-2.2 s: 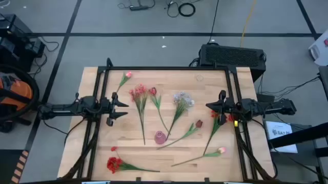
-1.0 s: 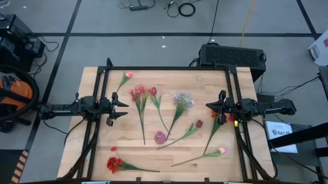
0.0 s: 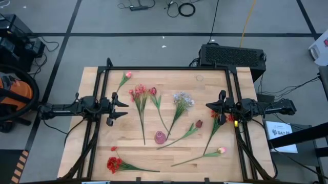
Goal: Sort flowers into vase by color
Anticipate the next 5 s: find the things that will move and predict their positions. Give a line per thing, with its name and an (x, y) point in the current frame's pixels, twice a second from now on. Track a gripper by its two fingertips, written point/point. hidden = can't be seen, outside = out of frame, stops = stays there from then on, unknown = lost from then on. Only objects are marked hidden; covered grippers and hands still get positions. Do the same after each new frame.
pink flower bunch: (140, 103) (140, 103) (140, 103) (140, 103) (140, 103) (140, 103) (140, 103) (140, 103) (137, 100) (132, 95) (136, 91)
robot's left gripper: (129, 107)/(128, 114) (129, 107)/(128, 114) (127, 104)/(124, 110) (130, 97)/(131, 101) (136, 94)/(140, 96) (137, 105)/(142, 105) (137, 113)/(143, 114) (138, 113)/(144, 114) (134, 113)/(136, 113) (126, 107)/(126, 107) (122, 96)/(122, 96)

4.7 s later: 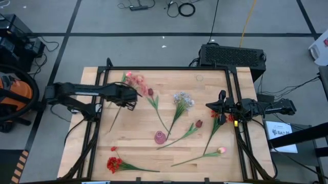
pink flower bunch: (130, 94) (139, 89) (149, 85) (153, 89) (152, 99) (149, 107) (148, 111) (158, 124) (160, 127) (162, 130) (163, 132)
robot's left gripper: (123, 102)/(123, 102) (121, 95)/(121, 95) (137, 96)/(137, 96) (156, 96)/(156, 96) (156, 109)/(156, 109) (157, 117)/(157, 117) (156, 119)/(156, 119) (161, 127)/(161, 127) (161, 128)/(161, 131) (160, 130)/(159, 136) (150, 123)/(149, 129)

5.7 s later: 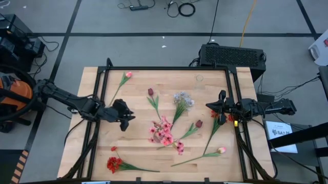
dark red tulip: (187, 134) (187, 134) (187, 134) (187, 134) (187, 134) (187, 134) (187, 134) (187, 134) (187, 134) (188, 126) (193, 113)
robot's left gripper: (133, 113)/(135, 117) (130, 113)/(132, 117) (130, 110)/(132, 113) (127, 106)/(131, 108) (125, 106)/(128, 108) (122, 109)/(125, 111) stops
robot's right gripper: (206, 105)/(206, 105) (206, 105)/(206, 105) (206, 105)/(206, 105) (206, 104)/(206, 104) (204, 100)/(204, 100) (194, 107)/(194, 107) (195, 126)/(195, 126) (189, 135)/(189, 135) (185, 135)/(188, 136) (187, 132)/(189, 133) (192, 114)/(192, 114)

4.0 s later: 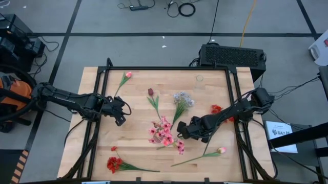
dark red tulip: (187, 134) (188, 126) (193, 113) (210, 80) (214, 61) (207, 57) (202, 66) (201, 71) (203, 69) (206, 67) (208, 67)
robot's left gripper: (122, 110)/(125, 114) (123, 110)/(125, 114) (123, 110)/(125, 113) (127, 106)/(130, 109) (127, 104)/(130, 107) stops
robot's right gripper: (185, 135)/(188, 136) (187, 132)/(189, 133) (192, 114)/(192, 114) (213, 75)/(213, 75) (213, 57)/(213, 57) (204, 55)/(204, 55) (200, 67)/(200, 66) (199, 71)/(200, 70) (201, 71)/(204, 68) (209, 67)/(213, 65) (211, 84)/(214, 84)

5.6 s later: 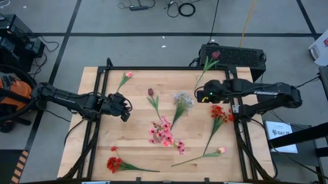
light blue flower bunch: (180, 108) (180, 108) (180, 108) (180, 108) (180, 108) (179, 107) (176, 96) (185, 80) (185, 90) (180, 96) (176, 99)
robot's right gripper: (202, 101)/(206, 101) (199, 104)/(203, 104) (187, 107)/(191, 107) (179, 113)/(186, 113) (175, 115)/(183, 116) (179, 113)/(181, 113) (175, 105)/(175, 105) (186, 87)/(186, 87) (182, 100)/(182, 100) (173, 108)/(173, 108) (168, 111)/(168, 111)

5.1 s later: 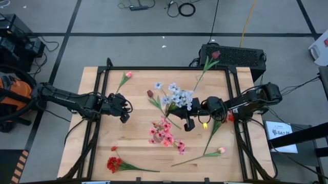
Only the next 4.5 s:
light blue flower bunch: (175, 100) (168, 104) (160, 109) (158, 112) (157, 115) (157, 116) (154, 118) (151, 121) stops
robot's right gripper: (168, 111)/(168, 111) (164, 115)/(164, 115) (158, 119)/(158, 119) (157, 121)/(157, 120) (157, 126)/(157, 124) (158, 127)/(157, 125) (158, 128)/(158, 127) (162, 128)/(162, 126) (166, 122)/(165, 121) (175, 115)/(176, 113)

